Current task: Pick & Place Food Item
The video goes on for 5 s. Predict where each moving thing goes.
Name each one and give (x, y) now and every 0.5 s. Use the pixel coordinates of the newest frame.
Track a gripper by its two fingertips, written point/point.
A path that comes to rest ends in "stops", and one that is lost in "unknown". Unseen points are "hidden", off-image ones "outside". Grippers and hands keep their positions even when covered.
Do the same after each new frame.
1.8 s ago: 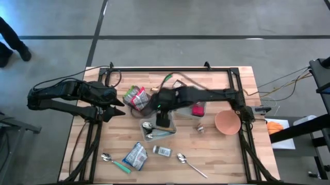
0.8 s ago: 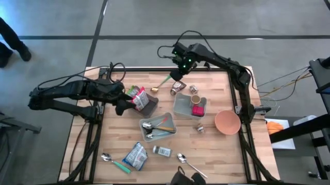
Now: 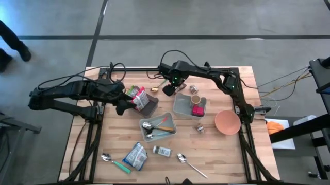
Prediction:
brown snack packet: (178, 87) (179, 88) (179, 88) (176, 83) (171, 76) (165, 69) (162, 74) (159, 78) (159, 78) (159, 79) (157, 84)
robot's left gripper: (133, 99)/(137, 105) (133, 99)/(137, 105) (133, 99)/(137, 105) (133, 98)/(137, 101) (135, 88)/(140, 87) (150, 80)/(155, 80) (155, 79)/(160, 79) (157, 81)/(161, 81) (159, 81)/(160, 81) (160, 82)/(160, 82) (156, 87)/(156, 88)
robot's right gripper: (173, 90)/(177, 86) (172, 91)/(176, 87) (174, 92)/(176, 90) (174, 90)/(174, 89) (170, 78)/(170, 77) (163, 82)/(163, 80) (162, 87)/(162, 85) (158, 89)/(158, 88) (157, 90)/(157, 88) (157, 93)/(158, 85) (162, 88)/(164, 77)

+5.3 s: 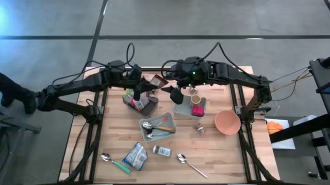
brown snack packet: (158, 83) (158, 84) (157, 83) (156, 82) (156, 85) (156, 88) (156, 93) stops
robot's left gripper: (157, 86)/(157, 87) (158, 89)/(158, 89) (158, 86)/(158, 87) (159, 86)/(158, 88) (159, 91)/(157, 95) (159, 93)/(157, 98) (159, 92)/(159, 92) (155, 90)/(155, 90) (154, 92)/(154, 92) (154, 92)/(154, 92) (157, 93)/(157, 93)
robot's right gripper: (162, 89)/(164, 79) (161, 87)/(164, 77) (159, 83)/(160, 80) (159, 81)/(159, 81) (159, 81)/(159, 81) (158, 82)/(158, 82) (156, 86)/(156, 86) (157, 87)/(157, 87) (156, 92)/(156, 81) (154, 94)/(153, 84) (154, 91)/(154, 89)

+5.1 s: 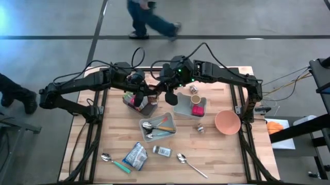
brown snack packet: (154, 94) (156, 94) (163, 95) (172, 96) (181, 97) (183, 103) (186, 108) (187, 110) stops
robot's left gripper: (157, 93)/(157, 93) (157, 90)/(157, 94) (150, 84)/(152, 91) (144, 85)/(147, 92) stops
robot's right gripper: (154, 90)/(154, 90) (156, 89)/(156, 89) (162, 89)/(162, 89) (176, 87)/(176, 87) (182, 95)/(182, 95) (186, 101)/(186, 101) (185, 105)/(185, 105) (186, 108)/(186, 108) (186, 109)/(186, 109) (186, 112)/(186, 112) (186, 116)/(186, 115)

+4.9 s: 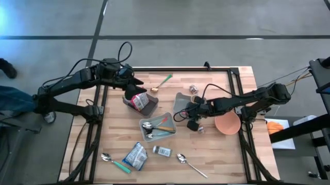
robot's left gripper: (143, 84)/(147, 91) (143, 84)/(146, 91) (143, 85)/(146, 91) (142, 85)/(145, 93) (142, 86)/(145, 94) (142, 86)/(145, 94) (142, 87)/(144, 95) (136, 106)/(138, 113) (134, 123)/(136, 129) (141, 119)/(141, 126) (142, 117)/(142, 124)
robot's right gripper: (186, 115)/(186, 115) (186, 117)/(188, 111) (184, 112)/(187, 106) (194, 111)/(199, 107) (197, 124)/(202, 120) (200, 133)/(205, 129) (200, 131)/(204, 127) (195, 133)/(199, 129) (197, 133)/(201, 128) (198, 130)/(203, 126) (197, 130)/(202, 126)

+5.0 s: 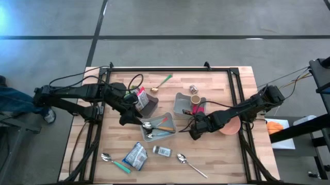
robot's right gripper: (197, 130)/(202, 126) (196, 128)/(200, 125) (196, 130)/(200, 126) (194, 131)/(198, 127) (193, 131)/(197, 127) (196, 131)/(200, 127) (196, 132)/(200, 128) (194, 135)/(201, 127) (189, 136)/(196, 128) (190, 139)/(197, 130) (191, 136)/(194, 132)

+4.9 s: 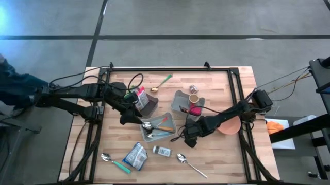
small spice jar with silver lid: hidden hidden hidden hidden hidden hidden hidden hidden (161, 116) (153, 101) (151, 98)
robot's left gripper: (142, 117)/(142, 124) (143, 115)/(145, 120) (157, 116)/(160, 119) (165, 119)/(167, 120) (165, 121)/(168, 123) (165, 122)/(167, 124) (165, 124)/(167, 125) (165, 125)/(166, 126) (161, 115)/(161, 116) (154, 100)/(151, 103) (152, 98)/(148, 100)
robot's right gripper: (191, 136)/(194, 131) (185, 139)/(187, 134) (174, 129)/(177, 123) (170, 124)/(172, 118) (165, 126)/(167, 119) (163, 127)/(165, 120) (162, 128)/(163, 121) (161, 127)/(163, 119) (158, 125)/(161, 114) (156, 110)/(160, 99) (155, 106)/(157, 93)

